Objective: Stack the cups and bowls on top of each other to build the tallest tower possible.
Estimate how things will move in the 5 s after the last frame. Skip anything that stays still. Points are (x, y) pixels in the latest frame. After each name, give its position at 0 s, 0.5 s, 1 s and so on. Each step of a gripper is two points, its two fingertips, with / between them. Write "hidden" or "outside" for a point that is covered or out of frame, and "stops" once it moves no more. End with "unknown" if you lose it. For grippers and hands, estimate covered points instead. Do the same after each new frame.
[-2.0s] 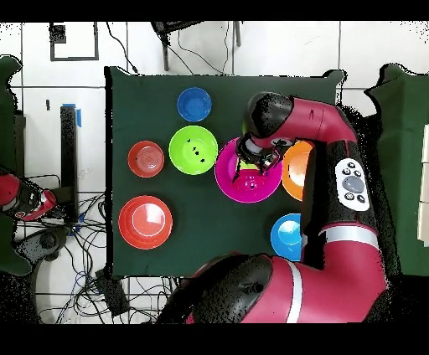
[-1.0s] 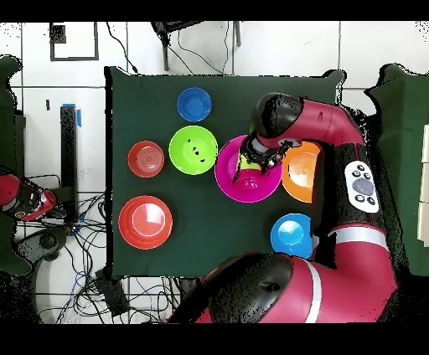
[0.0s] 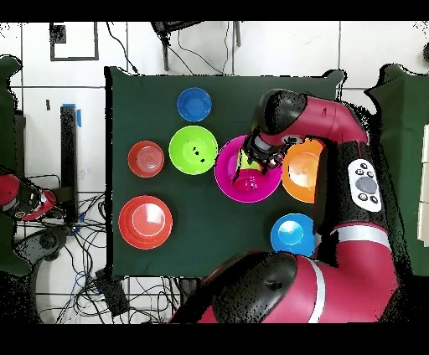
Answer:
gripper: (253, 163)/(263, 171) (254, 163)/(265, 171) (255, 159)/(266, 168) (250, 151)/(260, 160) (246, 152)/(256, 161) (247, 152)/(257, 161) (250, 154)/(261, 163) (249, 153)/(259, 162) (244, 160)/(254, 169) (245, 166)/(256, 175) (246, 166)/(257, 175)

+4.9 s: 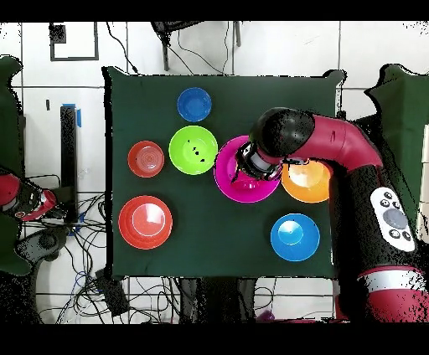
gripper: (246, 167)/(257, 176) (238, 157)/(248, 166) (239, 149)/(248, 158) (238, 150)/(247, 159) (239, 145)/(248, 155) (247, 152)/(256, 163) (255, 177)/(263, 188) (253, 191)/(260, 202) (245, 187)/(252, 198) (243, 185)/(250, 196) (243, 184)/(250, 195)

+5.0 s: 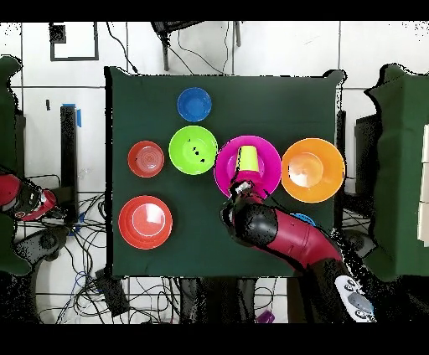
gripper: (243, 184)/(250, 195) (243, 182)/(250, 194) (244, 181)/(251, 192) (246, 179)/(252, 191) (246, 177)/(253, 189) (244, 178)/(251, 190) (247, 180)/(253, 191) (248, 179)/(255, 190) (253, 171)/(259, 183) (252, 165)/(258, 177) (255, 164)/(260, 176)

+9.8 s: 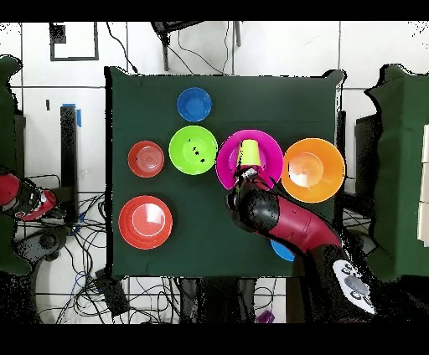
lime green cup: (249, 153) (250, 152) (250, 150) (250, 147) (250, 148) (250, 148) (252, 147) (252, 143) (251, 140) (248, 143) (245, 147)
small pink cup: (249, 175) (250, 174) (249, 171) (246, 168) (245, 168) (248, 165) (257, 156) (272, 135) (281, 124) (284, 124) (285, 125)
gripper: (250, 170)/(257, 181) (250, 167)/(256, 178) (250, 160)/(256, 171) (245, 152)/(252, 162) (244, 149)/(250, 159) (248, 148)/(255, 158) (260, 138)/(268, 149) (276, 116)/(284, 127) (268, 106)/(274, 117) (241, 105)/(248, 116) (233, 108)/(240, 119)

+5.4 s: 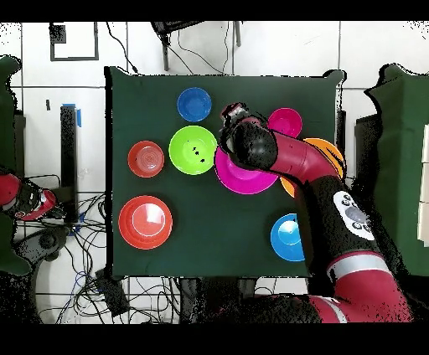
gripper: (234, 107)/(242, 118) (237, 101)/(246, 112) (250, 87)/(260, 100) (279, 102)/(288, 115) (288, 98)/(298, 113) (295, 93)/(305, 108) (292, 107)/(304, 119) (297, 130)/(309, 139) (296, 134)/(307, 142) (281, 123)/(292, 131) (270, 115)/(280, 122)

